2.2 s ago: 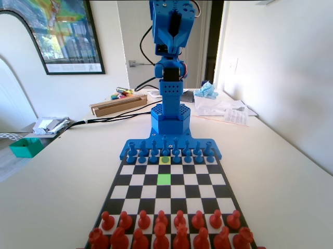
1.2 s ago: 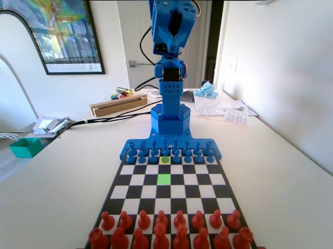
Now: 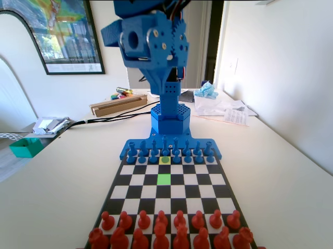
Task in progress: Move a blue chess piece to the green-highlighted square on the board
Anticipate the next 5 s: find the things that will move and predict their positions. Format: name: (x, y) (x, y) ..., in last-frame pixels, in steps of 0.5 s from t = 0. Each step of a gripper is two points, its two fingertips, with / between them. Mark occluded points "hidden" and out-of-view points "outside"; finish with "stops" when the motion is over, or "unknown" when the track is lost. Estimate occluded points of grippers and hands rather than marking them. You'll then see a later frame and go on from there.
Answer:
gripper: (154, 116)/(154, 116) (162, 140)/(164, 138) (167, 156)/(171, 152) (166, 161)/(170, 157) (165, 163)/(168, 159) (164, 165)/(167, 162) (163, 168)/(166, 164) (164, 169)/(167, 165) (165, 171)/(168, 167) (166, 172)/(168, 169) (164, 174)/(164, 174)

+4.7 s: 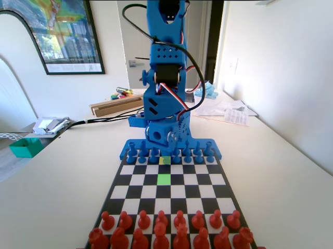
blue pawn: (166, 157) (166, 157) (165, 157) (165, 156) (165, 163) (165, 171) (165, 175) stops
gripper: (166, 172)/(166, 172) (164, 173)/(165, 173) (165, 173)/(165, 172) (164, 171)/(165, 170) (166, 179)/(167, 178) (163, 187)/(164, 186) (163, 192)/(164, 191) (162, 192)/(169, 188) (168, 176)/(176, 172) (181, 111)/(188, 111) (177, 80)/(181, 80)

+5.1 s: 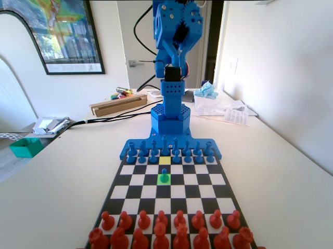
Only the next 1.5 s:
gripper: (175, 82)/(178, 82) (171, 71)/(171, 71) (166, 68)/(166, 68) (166, 68)/(166, 68)

